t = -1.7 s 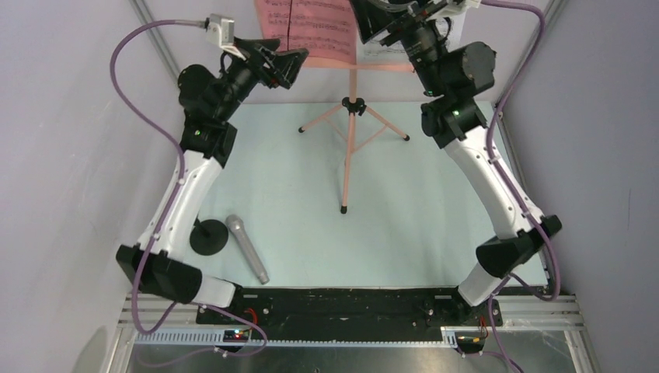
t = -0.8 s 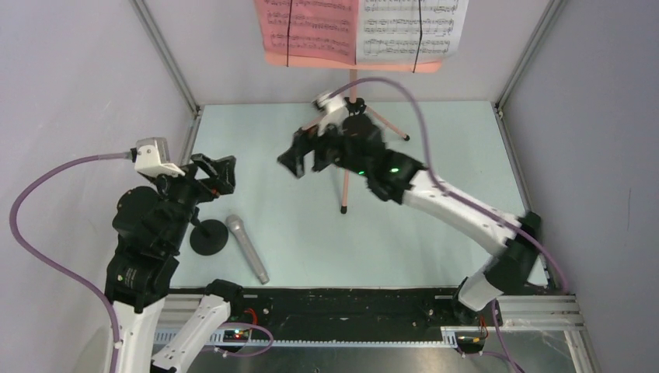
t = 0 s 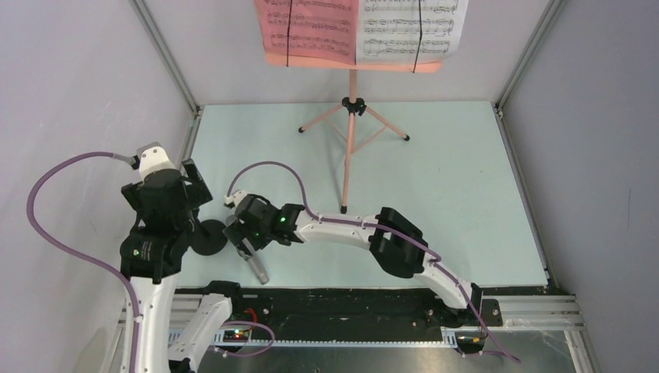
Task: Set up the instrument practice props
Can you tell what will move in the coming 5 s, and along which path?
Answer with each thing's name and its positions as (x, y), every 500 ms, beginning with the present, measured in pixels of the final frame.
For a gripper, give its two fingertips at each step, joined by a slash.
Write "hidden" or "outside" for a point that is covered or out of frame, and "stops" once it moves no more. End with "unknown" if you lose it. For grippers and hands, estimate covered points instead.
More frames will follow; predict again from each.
silver microphone: (247, 248) (256, 244) (271, 236) (282, 231) (290, 228) (316, 215) (342, 202) (344, 191) (331, 184) (320, 164) (319, 166)
black round-base microphone stand: (204, 226) (204, 226) (204, 226) (204, 225) (212, 222) (242, 218) (272, 213) (279, 211) stops
robot's left gripper: (156, 199)/(193, 183) (168, 204)/(197, 183) (171, 205)/(199, 182) (174, 202)/(194, 186) (184, 197)/(206, 183) (225, 190)/(248, 182) (255, 189)/(277, 183) (262, 184)/(292, 178) (248, 157)/(280, 153) (285, 133)/(308, 140) (314, 127)/(329, 133)
robot's right gripper: (242, 253)/(262, 235) (253, 254)/(265, 241) (273, 243)/(280, 236) (281, 240)/(288, 234) (286, 236)/(294, 230) (307, 229)/(316, 223) (338, 209)/(348, 205) (340, 199)/(351, 197) (326, 191)/(335, 189) (315, 180)/(319, 175) (313, 185)/(315, 179)

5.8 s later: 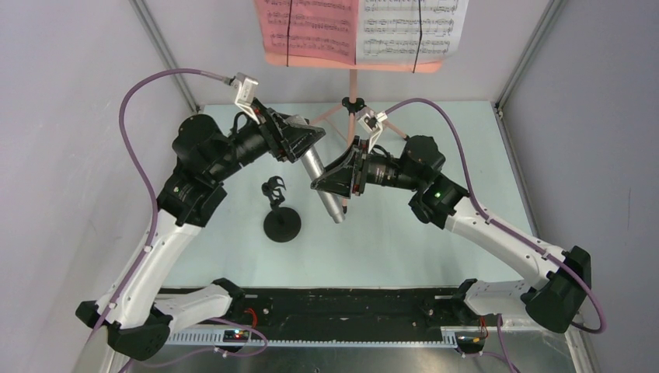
silver microphone: (317, 168) (316, 171) (318, 172) (316, 171) (326, 168) (335, 165) (344, 160) (351, 155) (353, 153) (356, 149) (357, 146)
black round-base microphone stand: (279, 211) (279, 211) (279, 211) (279, 211) (279, 211) (279, 211) (279, 211) (279, 211) (280, 212) (289, 210) (309, 211)
robot's left gripper: (311, 122)/(325, 130) (314, 126)/(325, 135) (321, 129)/(331, 141) (315, 123)/(332, 143) (240, 132)/(271, 137) (223, 198)/(252, 193) (254, 198)/(279, 207) (264, 185)/(281, 196) (281, 192)/(285, 197) (288, 192)/(292, 197) (315, 184)/(320, 190)
robot's right gripper: (312, 181)/(314, 175) (307, 181)/(315, 165) (299, 168)/(306, 153) (297, 167)/(301, 159) (310, 167)/(315, 162) (323, 155)/(328, 150) (330, 150)/(336, 145) (336, 146)/(341, 142) (338, 144)/(344, 140) (338, 140)/(344, 135) (348, 134)/(354, 127)

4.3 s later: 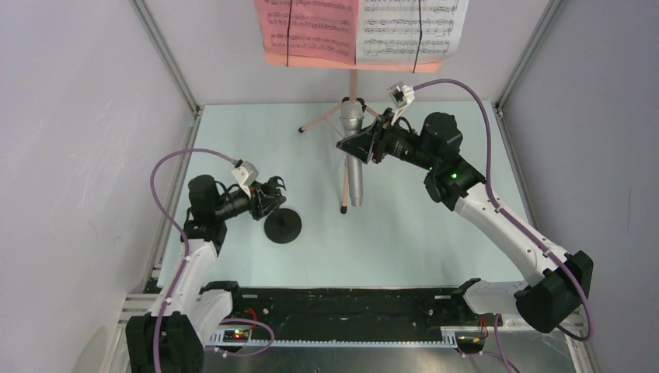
silver microphone: (353, 152) (360, 145) (350, 150) (347, 149) (347, 150) (339, 159) (345, 171) (346, 172) (343, 170) (342, 175) (345, 176)
black round-base microphone stand: (280, 212) (299, 207) (320, 218) (327, 223) stops
robot's left gripper: (281, 192)/(285, 197) (302, 187)/(307, 192) (329, 195)/(334, 201) (332, 200)/(338, 206) stops
robot's right gripper: (339, 142)/(344, 138) (343, 135)/(349, 131) (334, 143)/(341, 135) (332, 139)/(341, 132) (331, 141)/(340, 134) (322, 151)/(332, 143) (331, 163)/(341, 154) (331, 161)/(342, 153) (328, 161)/(340, 153) (328, 165)/(340, 158) (328, 167)/(340, 161)

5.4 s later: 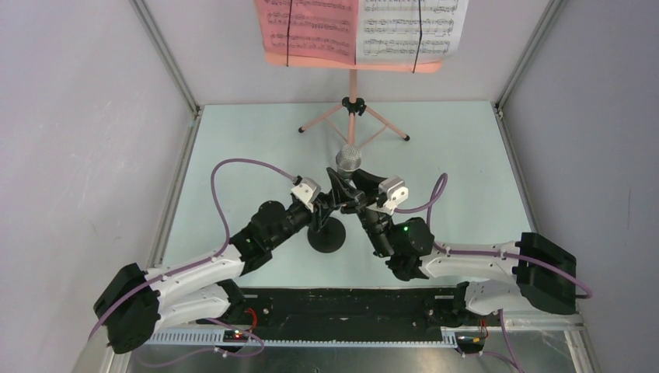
robot's left gripper: (332, 199)/(337, 204) (331, 199)/(337, 204) (331, 199)/(336, 204) (330, 199)/(336, 203) (329, 198)/(335, 203) (318, 204)/(334, 219) (326, 206)/(329, 209) stops
robot's right gripper: (326, 170)/(338, 164) (321, 186)/(346, 168) (326, 190)/(347, 172) (332, 179)/(341, 172) (329, 180)/(339, 172) (328, 182)/(337, 173) (327, 181)/(337, 172) (323, 179)/(332, 171) stops

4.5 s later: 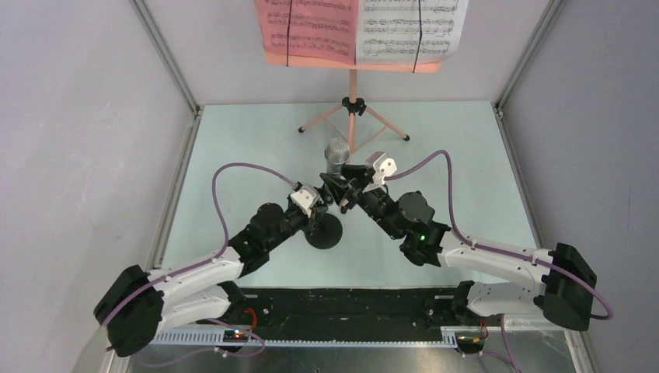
silver microphone: (334, 172) (334, 173) (334, 176) (335, 177) (302, 155) (289, 132) (282, 125) stops
black round-base microphone stand: (323, 218) (323, 218) (323, 218) (321, 216) (288, 196) (278, 175) (278, 169) stops
robot's left gripper: (324, 204)/(327, 207) (324, 204)/(327, 207) (323, 204)/(327, 207) (323, 203)/(326, 206) (286, 178)/(290, 181) (280, 158)/(283, 160) (269, 146)/(281, 157) (256, 140)/(279, 156) (230, 158)/(259, 163) (191, 169)/(225, 161) (176, 192)/(209, 177)
robot's right gripper: (321, 176)/(330, 168) (321, 177)/(330, 170) (320, 179)/(330, 172) (334, 208)/(356, 189) (357, 195)/(379, 183) (357, 194)/(379, 184) (357, 192)/(377, 184) (358, 190)/(382, 184) (390, 197)/(415, 202) (468, 188)/(496, 208) (545, 175)/(567, 199)

